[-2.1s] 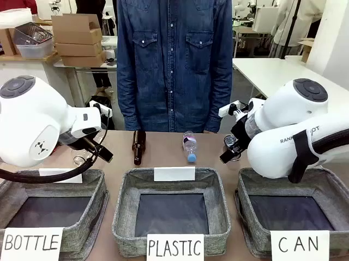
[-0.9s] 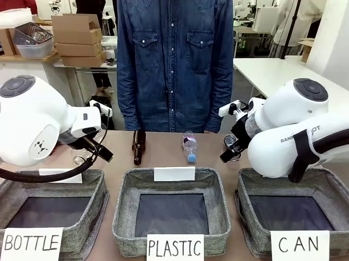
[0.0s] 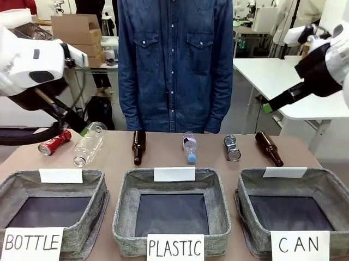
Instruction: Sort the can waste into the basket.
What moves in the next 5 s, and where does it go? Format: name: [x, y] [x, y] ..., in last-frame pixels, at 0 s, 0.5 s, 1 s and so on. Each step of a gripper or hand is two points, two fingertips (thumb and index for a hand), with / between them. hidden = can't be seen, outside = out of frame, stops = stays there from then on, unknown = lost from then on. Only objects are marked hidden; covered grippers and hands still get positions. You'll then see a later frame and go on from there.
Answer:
small plastic bottle with blue cap: [190, 147] [190, 147] [190, 147] [190, 147] [190, 147] [190, 145] [186, 108] [178, 57] [180, 115] [187, 213] [189, 209]
hand on the right: [204, 142]/[208, 149] [204, 141]/[208, 148] [204, 141]/[208, 148] [199, 136]/[202, 143] [183, 120]/[183, 128] [179, 133]/[186, 142] [187, 99]/[183, 107] [193, 54]/[166, 62] [186, 113]/[175, 122] [177, 211]/[192, 218] [173, 129]/[176, 139]
robot's left gripper: [83, 133]/[61, 116] [42, 117]/[41, 123] outside outside/[6, 122] outside stops
robot's right gripper: [289, 98]/[266, 108] [300, 117]/[297, 105] [343, 117]/outside [348, 119]/outside [338, 118]/[337, 92] [298, 109]/[279, 97] outside [305, 107]/[297, 87] [323, 108]/[316, 86] [334, 117]/[325, 97] [306, 109]/[295, 92]

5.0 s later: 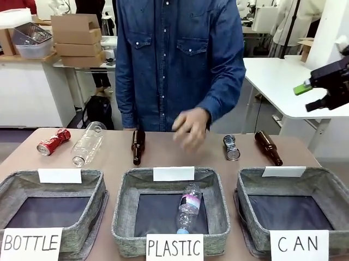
brown glass bottle: [139, 147] [139, 147] [139, 147] [139, 147] [139, 147] [139, 147] [143, 142] [157, 106] [168, 48] [156, 45] [127, 92]
dented black and silver can: [232, 148] [232, 148] [232, 148] [232, 148] [232, 148] [232, 148] [232, 148] [231, 148] [233, 146] [249, 144] [281, 144]
hand on the left: [135, 141]/[130, 147] outside outside outside outside [138, 134]/[128, 141] [150, 127]/[136, 137] [157, 101]/[158, 112] [159, 52]/[180, 51] [148, 49]/[163, 49] [127, 79]/[123, 106]
hand on the right: [173, 129]/[176, 139] [198, 134]/[202, 143] [196, 139]/[200, 147] [187, 141]/[191, 148] [183, 138]/[187, 146] [177, 134]/[182, 143] outside outside outside outside outside
robot's right gripper: [306, 109]/[295, 92] [343, 120]/[332, 100] [280, 111]/[261, 97] [246, 132]/[226, 126] [244, 134]/[223, 129] [241, 147]/[220, 143] [234, 148]/[221, 146] [233, 152]/[223, 152] [233, 152]/[224, 151] [252, 148]/[244, 147] [273, 147]/[269, 146]

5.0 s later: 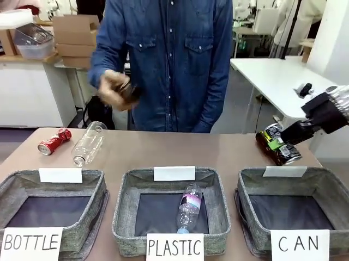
brown glass bottle: [127, 92] [62, 178] [57, 207] [48, 211] [40, 213] stops
dented black and silver can: [281, 144] [288, 170] [288, 173] [283, 187] [280, 207] [280, 214] stops
hand on the left: [127, 79]/[123, 106] [71, 160]/[50, 179] [65, 194]/[43, 213] [105, 150]/[96, 162] outside outside outside outside outside [108, 125]/[90, 130] [100, 139]/[77, 142]
robot's left gripper: outside outside outside outside outside outside outside outside outside outside [7, 117]/outside
robot's right gripper: [273, 147]/[269, 146] [279, 176]/[278, 176] [279, 177]/[278, 178] [282, 174]/[280, 177] [285, 173]/[282, 178] [284, 165]/[285, 162] [309, 135]/[320, 105] stops

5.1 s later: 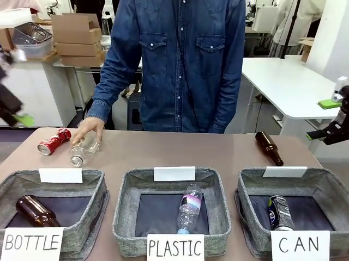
large clear plastic bottle: [86, 145] [119, 117] [137, 88] [154, 59] [160, 167] [159, 207] stops
hand on the left: [99, 142]/[75, 144] [124, 103]/[107, 127] [129, 79]/[138, 103] [134, 55]/[168, 79] [162, 156]/[146, 170] [165, 179]/[154, 189] [165, 134]/[160, 144] outside outside outside outside
robot's left gripper: [26, 124]/[13, 124] outside outside [22, 108]/[8, 112] outside [14, 106]/[1, 107] [36, 127]/[19, 125] [50, 134]/[36, 130] [54, 143]/[43, 137] [56, 148]/[50, 144] [57, 148]/[52, 144]

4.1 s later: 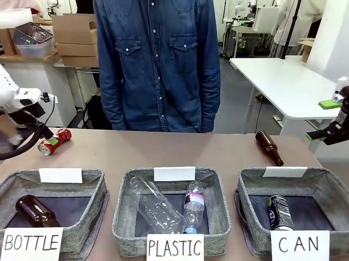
crushed red can: [55, 142] [54, 142] [54, 141] [53, 141] [20, 135] [0, 148] [2, 139] hidden hidden hidden hidden
brown glass bottle: [269, 148] [269, 148] [269, 148] [269, 148] [243, 144] [184, 91] [173, 45] [138, 78] [103, 112] [74, 144] [68, 169]
hand on the left: outside outside outside outside outside outside [149, 123]/[147, 130] [127, 127]/[116, 138] [106, 131]/[85, 145] [93, 133]/[67, 149] [115, 124]/[99, 135]
hand on the right: outside outside outside [258, 131]/[273, 134] [235, 136]/[251, 142] [190, 82]/[177, 103] [173, 52]/[162, 57] [187, 82]/[181, 88] [201, 112]/[201, 120] [213, 136]/[216, 145] outside
robot's left gripper: [54, 145]/[44, 138] [56, 148]/[50, 143] [57, 148]/[52, 144] [57, 147]/[52, 144] [30, 129]/[31, 124] outside outside [38, 147]/[51, 138] [11, 137]/[27, 131] outside outside

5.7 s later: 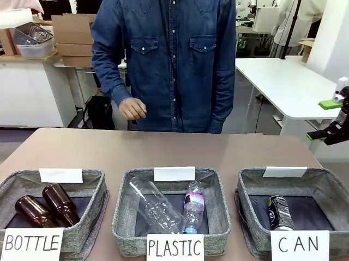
dented black and silver can: [280, 214] [280, 214] [280, 214] [280, 214] [280, 214] [280, 214] [280, 214] [291, 212] stops
crushed red can: hidden [12, 117] [179, 146] [268, 181] [267, 172] [285, 169] [290, 176] [276, 206] [271, 199] stops
robot's left gripper: outside [11, 132]/[22, 121] [177, 160]/[182, 148] [268, 194]/[267, 180] [270, 187]/[268, 173] [289, 180]/[286, 168] [297, 179]/[290, 156] [294, 179]/[286, 154] [266, 147]/[256, 130] [165, 97]/[152, 95] [85, 86]/[88, 101]
robot's right gripper: [309, 137]/[319, 107] [309, 137]/[319, 107] outside outside outside outside outside outside outside [321, 108]/[329, 81] [267, 110]/[273, 78]

